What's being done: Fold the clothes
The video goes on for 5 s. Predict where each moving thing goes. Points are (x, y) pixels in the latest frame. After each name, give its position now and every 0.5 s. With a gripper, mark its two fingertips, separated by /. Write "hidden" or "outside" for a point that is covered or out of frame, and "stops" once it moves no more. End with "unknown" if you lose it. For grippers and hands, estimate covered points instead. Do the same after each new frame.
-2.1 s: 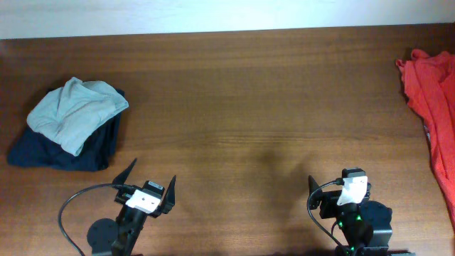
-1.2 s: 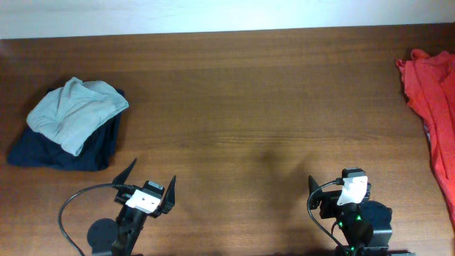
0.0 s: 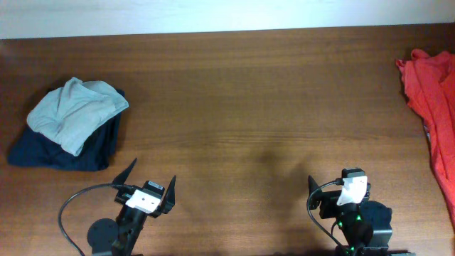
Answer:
robot's left gripper: (137, 161)/(173, 178) (137, 161)/(173, 178) (137, 161)/(173, 178) (146, 163)/(181, 181) (134, 130)/(169, 141) (142, 120)/(175, 131) (145, 123)/(176, 131) (146, 125)/(177, 131) stops
robot's right gripper: (310, 178)/(344, 174) (307, 179)/(340, 173) (305, 179)/(338, 173) (304, 174)/(337, 166) (301, 141)/(333, 140) (395, 123)/(422, 148) (447, 178)/outside outside outside outside outside

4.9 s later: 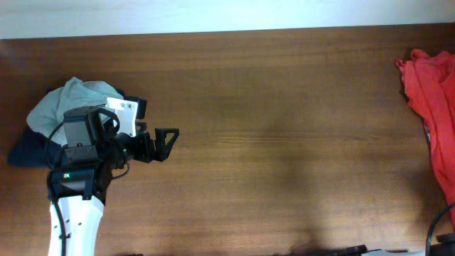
red soccer T-shirt: (437, 114) (437, 114) (437, 114) (434, 113) (377, 107) (306, 117) (293, 119) (289, 119) (288, 119) (287, 119) (266, 119)
robot's left gripper: (147, 126)/(177, 132) (148, 126)/(178, 133) (152, 125)/(180, 132) (151, 119)/(180, 128) (132, 112)/(164, 118) (122, 110)/(155, 114) (152, 110)/(181, 123) (157, 102)/(179, 114) (172, 106)/(187, 117) (181, 108)/(181, 108) (174, 81)/(174, 81)
robot's right gripper: outside outside outside outside (295, 92)/(295, 92) (201, 135)/(201, 135) (194, 112)/(195, 112) (192, 115)/(192, 115) (192, 115)/(192, 115) (193, 115)/(194, 115) (209, 128)/(226, 117)

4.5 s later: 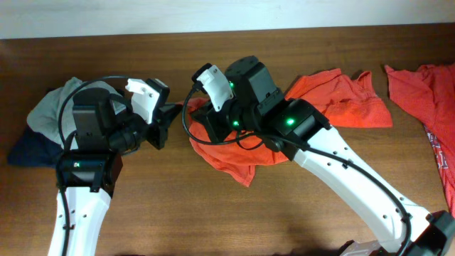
red soccer T-shirt: (287, 119) (266, 119) (245, 118) (245, 118) (245, 117) (245, 117) (242, 116) (228, 110) (238, 109) (232, 136) (226, 140)
robot's left gripper: (181, 108)/(181, 108) (174, 81)/(174, 81) (161, 66)/(161, 66) (161, 66)/(161, 66) (160, 64)/(160, 64) (160, 64)/(160, 64) (160, 64)/(160, 64) (141, 57)/(141, 57) (92, 59)/(92, 59) outside outside
robot's right gripper: (193, 115)/(194, 115) (209, 128)/(226, 117) (233, 158)/(251, 143) (209, 201)/(218, 179) (198, 191)/(207, 169) (195, 190)/(203, 170) (203, 180)/(203, 179) (233, 143)/(234, 142) outside outside outside

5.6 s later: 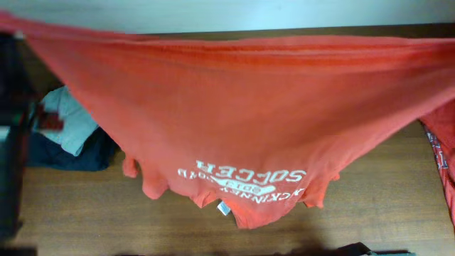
red soccer T-shirt: (238, 114) (236, 104) (231, 120) (228, 134) (228, 134) (228, 134) (228, 134) (228, 134) (225, 138) (222, 143) (218, 148)
robot's left gripper: (28, 21)/(28, 21) outside outside (102, 36)/(146, 43) (131, 128)/(164, 124) (166, 168)/(192, 166) (193, 178)/(216, 180) (234, 189)/(247, 211) (240, 200)/(245, 227) (228, 221)/(228, 221) (209, 237)/(209, 237)
robot's right gripper: outside (416, 5)/(417, 5) (356, 17)/(395, 17) (340, 64)/(380, 65) (320, 92)/(357, 96) (306, 124)/(333, 127) (300, 139)/(325, 142) (299, 137)/(325, 140) (299, 137)/(325, 141) (299, 132)/(324, 134) (299, 94)/(319, 98)

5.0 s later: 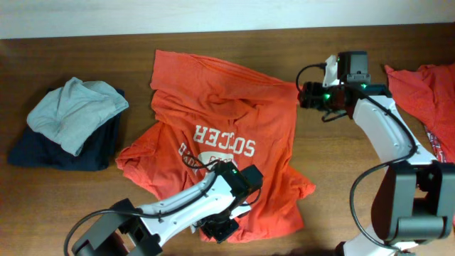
red soccer T-shirt: (218, 148) (217, 148) (217, 148) (216, 148) (216, 148) (216, 147) (216, 147) (216, 147) (232, 146) (258, 143) (263, 142)
robot's left gripper: (209, 237)/(209, 237) (203, 231)/(203, 231) (200, 232)/(200, 232) (199, 232)/(199, 232) (200, 230)/(200, 230) (199, 229)/(199, 229) (199, 229)/(199, 229) (199, 228)/(199, 228) (199, 227)/(199, 227) (194, 221)/(197, 223) (188, 143)/(219, 158)
robot's right gripper: (299, 94)/(319, 98) (288, 119)/(306, 123) (281, 99)/(299, 101) (286, 83)/(299, 85) (287, 101)/(301, 104) (291, 107)/(300, 108) (316, 99)/(328, 102) (299, 107)/(308, 108) (342, 94)/(343, 94) (410, 110)/(420, 119) (402, 65)/(415, 76)

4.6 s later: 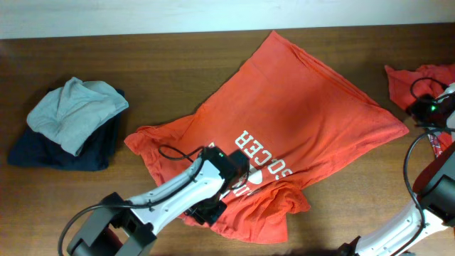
robot's left gripper: (192, 218)/(197, 222) (194, 129)/(211, 137) (174, 125)/(184, 130) (171, 126)/(177, 128) (174, 130)/(177, 131) (174, 107)/(174, 107) (172, 118)/(181, 123) (178, 131)/(181, 132) (172, 116)/(173, 116) (163, 99)/(164, 99) (172, 117)/(172, 117)
robot's right gripper: (407, 107)/(419, 118) (383, 64)/(397, 75) (342, 73)/(356, 81) (342, 74)/(356, 83) (342, 75)/(357, 83) (343, 75)/(357, 84) (342, 77)/(356, 86) stops

